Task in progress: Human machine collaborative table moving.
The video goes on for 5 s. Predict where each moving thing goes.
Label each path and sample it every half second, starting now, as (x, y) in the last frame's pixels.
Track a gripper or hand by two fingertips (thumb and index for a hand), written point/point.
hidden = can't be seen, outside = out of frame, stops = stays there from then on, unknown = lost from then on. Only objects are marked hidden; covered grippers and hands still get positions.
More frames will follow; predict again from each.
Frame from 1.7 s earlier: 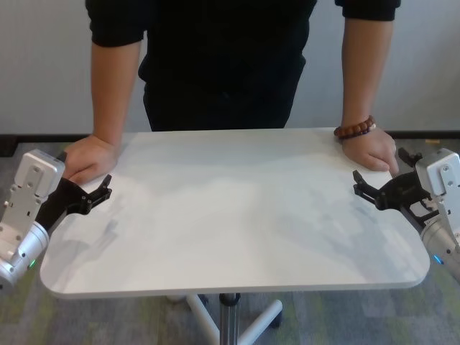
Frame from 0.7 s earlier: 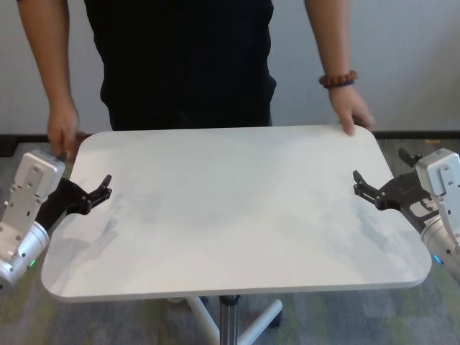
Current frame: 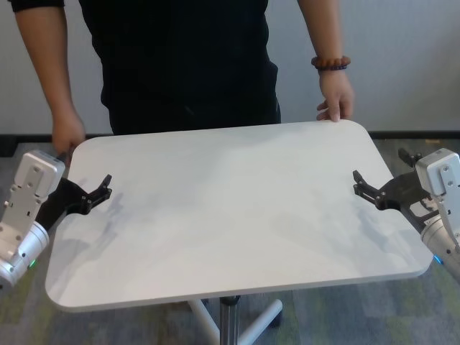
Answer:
left gripper: (64, 153)/(109, 176) (63, 153)/(109, 176) (54, 152)/(102, 177) (34, 158)/(84, 189) (18, 191)/(66, 228) (11, 224)/(57, 263) (22, 249)/(63, 291) (46, 269)/(79, 313) (68, 284)/(95, 328) (86, 276)/(112, 317) (102, 269)/(124, 308)
right gripper: (401, 149)/(355, 172) (401, 149)/(355, 172) (403, 152)/(356, 176) (406, 161)/(357, 187) (396, 185)/(349, 219) (385, 225)/(343, 266) (380, 247)/(342, 291) (380, 258)/(345, 302) (380, 267)/(347, 312) (378, 267)/(348, 312) (373, 265)/(346, 309)
hand on the left: (66, 162)/(60, 162) (66, 151)/(68, 153) (63, 147)/(70, 151) (63, 154)/(66, 160) (88, 158)/(75, 164) (94, 155)/(75, 170) (108, 150)/(77, 171) (127, 145)/(80, 169) (142, 140)/(82, 167) (141, 142)/(80, 168) (139, 142)/(78, 170)
hand on the right: (336, 120)/(346, 119) (336, 120)/(346, 119) (340, 124)/(351, 122) (349, 130)/(363, 128) (352, 133)/(368, 133) (353, 135)/(370, 135) (354, 135)/(371, 135) (354, 135)/(372, 136) (354, 134)/(372, 137) (352, 134)/(370, 136) (350, 132)/(369, 134)

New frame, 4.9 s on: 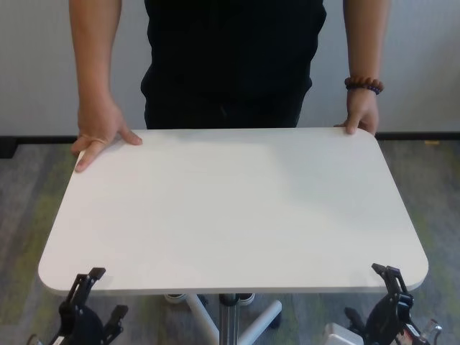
left gripper: (101, 270)/(124, 309) (106, 264)/(127, 305) (111, 258)/(131, 300) (117, 254)/(135, 298) (119, 255)/(138, 295) (117, 256)/(137, 294) (116, 253)/(136, 293) (114, 248)/(135, 292) stops
right gripper: (374, 266)/(347, 310) (369, 260)/(343, 304) (364, 255)/(338, 298) (363, 252)/(337, 295) (364, 249)/(340, 293) (363, 248)/(340, 291) (360, 248)/(337, 290) (357, 246)/(335, 290) (352, 243)/(331, 288) (346, 240)/(326, 284) (342, 237)/(323, 281)
hand on the left: (139, 142)/(78, 170) (138, 143)/(77, 171) (138, 144)/(77, 172) (137, 144)/(76, 173) (121, 146)/(77, 166) (107, 144)/(100, 148) (106, 140)/(114, 140) (104, 137)/(113, 140) (105, 136)/(113, 140) (107, 137)/(114, 140) (110, 138)/(114, 140)
hand on the right: (350, 132)/(369, 134) (349, 132)/(368, 134) (348, 132)/(367, 133) (348, 132)/(368, 133) (359, 135)/(376, 140) (369, 141)/(381, 145) (371, 141)/(377, 143) (378, 138)/(372, 141) (377, 136)/(367, 139) (372, 133)/(363, 136) (369, 132)/(360, 135)

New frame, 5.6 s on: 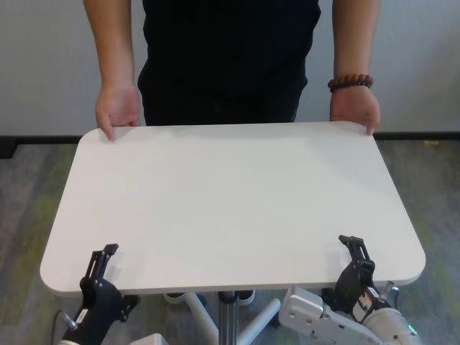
hand on the left: (111, 139)/(115, 140) (113, 139)/(115, 140) (113, 139)/(114, 140) (114, 139)/(113, 140) (114, 139)/(112, 140) (115, 138)/(111, 140) (117, 138)/(108, 140) (119, 137)/(106, 140) (119, 137)/(103, 140) (119, 137)/(100, 141) (119, 136)/(98, 141)
hand on the right: (369, 133)/(361, 135) (369, 134)/(361, 135) (369, 134)/(360, 135) (368, 134)/(359, 135) (366, 133)/(358, 135) (365, 132)/(361, 134) (365, 133)/(367, 133) (364, 133)/(372, 132) (362, 132)/(370, 132) stops

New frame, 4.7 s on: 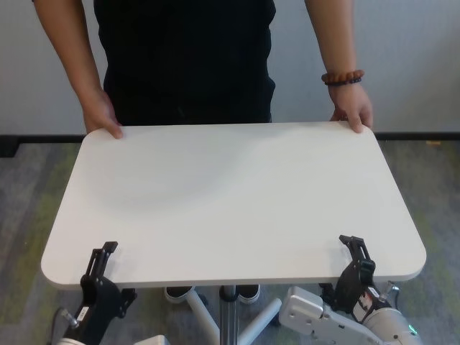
white pedestal table: (232, 212) (232, 212) (232, 212) (232, 212) (232, 212) (232, 212) (231, 212) (231, 211) (231, 208) (230, 205) (229, 199)
left gripper: (113, 244)/(132, 287) (114, 245)/(131, 286) (115, 246)/(131, 285) (116, 247)/(130, 284) (119, 252)/(128, 278) (121, 256)/(126, 273) (121, 256)/(126, 273) (121, 255)/(126, 273) (120, 253)/(126, 270) (119, 250)/(125, 267) (121, 243)/(126, 260)
right gripper: (341, 238)/(321, 282) (340, 240)/(322, 280) (339, 241)/(323, 278) (338, 243)/(324, 277) (337, 245)/(327, 270) (336, 247)/(328, 265) (336, 247)/(328, 265) (335, 247)/(328, 265) (335, 244)/(328, 262) (334, 241)/(327, 259) (333, 235)/(326, 253)
hand on the left: (119, 137)/(99, 141) (119, 136)/(98, 141) (120, 135)/(97, 141) (120, 134)/(96, 142) (114, 136)/(105, 140) (107, 137)/(111, 139) (102, 133)/(110, 137) (103, 134)/(110, 137) (103, 132)/(110, 134) (103, 130)/(110, 131) (104, 124)/(110, 126)
hand on the right: (359, 132)/(368, 132) (358, 131)/(368, 131) (358, 131)/(368, 131) (357, 130)/(368, 131) (357, 131)/(368, 131) (360, 134)/(372, 134) (399, 171)/(409, 177) (397, 203)/(410, 210) (396, 200)/(409, 206) (396, 196)/(408, 202) (397, 190)/(408, 196)

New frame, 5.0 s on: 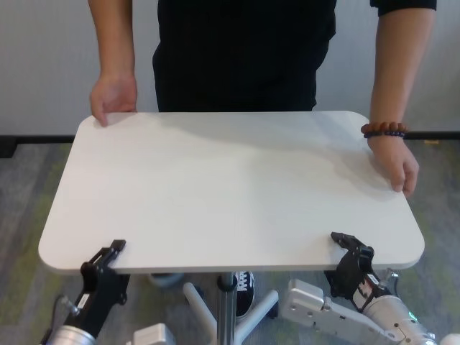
white pedestal table: (229, 199) (228, 188) (226, 181) (224, 175) (223, 171) (225, 168) (226, 165) stops
left gripper: (121, 243)/(126, 260) (121, 231)/(126, 249) (121, 225)/(126, 242) (120, 219)/(126, 237) (121, 214)/(127, 231) (124, 209)/(129, 226) (126, 204)/(131, 221) stops
right gripper: (333, 235)/(326, 253) (331, 226)/(324, 244) (327, 216)/(321, 234) (324, 211)/(317, 229) (323, 207)/(317, 225) (324, 204)/(317, 222) (324, 201)/(318, 218) stops
hand on the left: (104, 124)/(110, 126) (106, 111)/(111, 113) (103, 106)/(107, 108) (101, 100)/(98, 102) (101, 94)/(96, 96) (104, 88)/(97, 91) (106, 83)/(98, 86) (108, 83)/(92, 87) (111, 83)/(85, 87) (103, 94)/(78, 97) (90, 112)/(70, 112)
hand on the right: (397, 190)/(408, 196) (399, 180)/(406, 187) (395, 170)/(400, 177) (388, 165)/(395, 171) (385, 162)/(393, 167) (384, 160)/(393, 165) (383, 159)/(392, 162) stops

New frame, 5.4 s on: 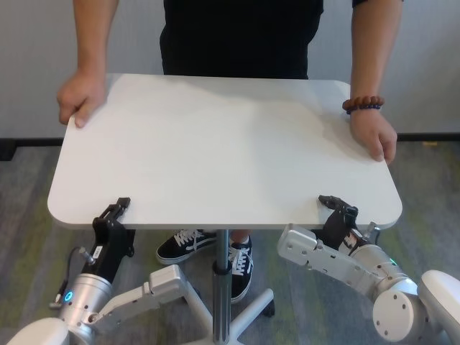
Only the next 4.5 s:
white pedestal table: (224, 163) (224, 161) (226, 157) (227, 154) stops
left gripper: (125, 201)/(130, 218) (126, 198)/(131, 215) (129, 193)/(134, 210) (131, 190)/(136, 207) (131, 190)/(136, 207) (130, 191)/(135, 208) (130, 191)/(135, 208) (130, 191)/(135, 208) (127, 192)/(136, 217) (124, 191)/(139, 222)
right gripper: (321, 198)/(315, 216) (321, 194)/(315, 212) (322, 191)/(316, 209) (323, 189)/(317, 207) (322, 188)/(316, 206) (321, 188)/(315, 206) (321, 188)/(315, 206) (321, 188)/(315, 206) (323, 187)/(311, 213) (325, 185)/(307, 219)
hand on the left: (79, 126)/(65, 124) (80, 125)/(66, 123) (83, 119)/(68, 118) (85, 116)/(70, 114) (85, 116)/(70, 114) (85, 118)/(70, 116) (85, 118)/(70, 116) (85, 118)/(70, 116) (85, 116)/(70, 113) (86, 114)/(71, 111)
hand on the right: (379, 160)/(388, 163) (378, 155)/(388, 158) (379, 153)/(389, 156) (379, 151)/(389, 154) (379, 150)/(388, 153) (378, 149)/(387, 152) (378, 149)/(387, 152) (378, 150)/(387, 153) (380, 149)/(389, 152) (382, 148)/(392, 152)

